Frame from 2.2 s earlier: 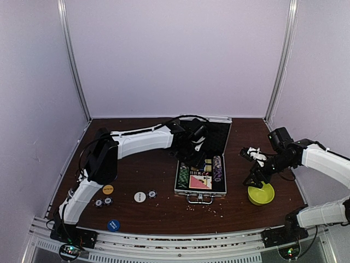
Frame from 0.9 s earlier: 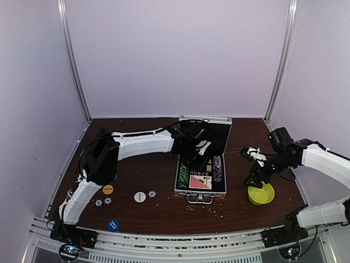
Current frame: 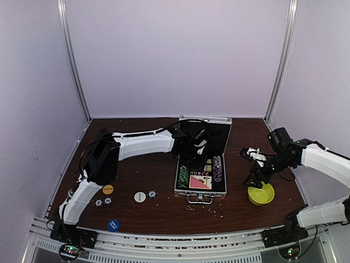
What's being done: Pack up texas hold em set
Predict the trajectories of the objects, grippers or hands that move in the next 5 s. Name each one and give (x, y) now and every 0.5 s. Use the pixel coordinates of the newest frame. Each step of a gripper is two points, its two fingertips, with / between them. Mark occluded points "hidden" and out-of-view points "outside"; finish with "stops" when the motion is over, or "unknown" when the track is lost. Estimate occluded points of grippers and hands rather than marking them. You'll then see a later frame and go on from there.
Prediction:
robot's left gripper: (201, 169)/(201, 169) (201, 166)/(204, 167) (158, 186)/(166, 192) (128, 190)/(143, 199) (130, 195)/(144, 203) (135, 195)/(146, 201) (136, 196)/(145, 201) (137, 190)/(146, 196) (173, 167)/(182, 172) (195, 163)/(203, 166) (203, 164)/(211, 168)

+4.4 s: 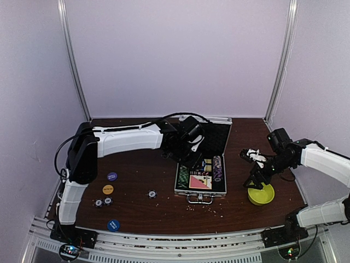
robot's left gripper: (192, 164)/(200, 168) (202, 163)/(210, 167) (204, 164)/(212, 168) (203, 163)/(212, 168) (201, 164)/(209, 167) (210, 169)/(210, 169) (211, 171)/(211, 171) (211, 171)/(211, 171) (199, 169)/(200, 170) (144, 182)/(154, 189) (104, 180)/(120, 185)

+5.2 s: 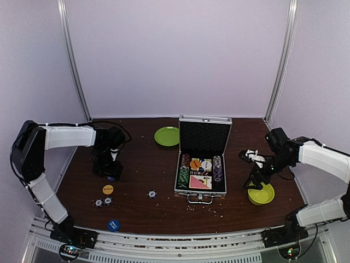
purple small blind button: (112, 176) (112, 176) (112, 177) (125, 175) (153, 170) (172, 168) (191, 166) (196, 164) stops
robot's left gripper: (103, 177)/(118, 180) (107, 176)/(120, 178) (109, 176)/(119, 177) (112, 177)/(120, 178) (163, 164)/(172, 166) (192, 167)/(200, 170) (192, 164)/(200, 166) (192, 161)/(200, 164) (192, 161)/(201, 164) (191, 161)/(201, 164) (178, 164)/(188, 168)

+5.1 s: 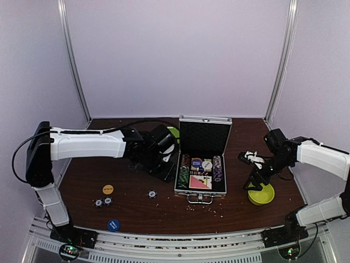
orange big blind button: (108, 190) (108, 190) (108, 190) (108, 190) (107, 190) (111, 190) (120, 184) (120, 178) stops
robot's left gripper: (163, 174)/(174, 178) (106, 183)/(120, 186) (99, 186)/(114, 188) (103, 187)/(116, 189) (100, 189)/(113, 191) (103, 190)/(113, 192) (135, 172)/(144, 175) (171, 166)/(182, 170) (113, 173)/(128, 176) (112, 179)/(126, 181) (114, 177)/(127, 180)

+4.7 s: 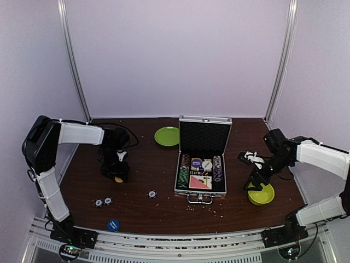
orange big blind button: (120, 178) (120, 178) (119, 178) (124, 181) (163, 163) (203, 164) (208, 161) (208, 162) stops
robot's left gripper: (113, 179)/(127, 182) (115, 177)/(127, 179) (116, 177)/(126, 179) (120, 179)/(129, 182) (158, 161)/(167, 165) (199, 166)/(208, 167) (207, 163)/(215, 163) (204, 162)/(213, 162) (202, 162)/(212, 163) (202, 162)/(212, 163) (197, 160)/(207, 160)

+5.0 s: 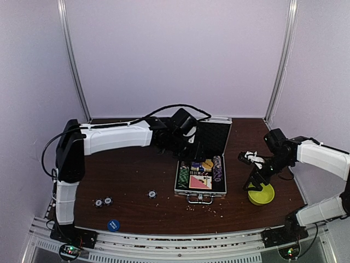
robot's left gripper: (195, 160)/(205, 161) (136, 192)/(149, 197) (104, 217)/(120, 224) (107, 221)/(123, 227) (109, 224)/(124, 230) (109, 224)/(124, 230) (112, 225)/(124, 230) (112, 226)/(124, 230) (115, 225)/(126, 229) (167, 196)/(177, 202) (190, 169)/(200, 173)

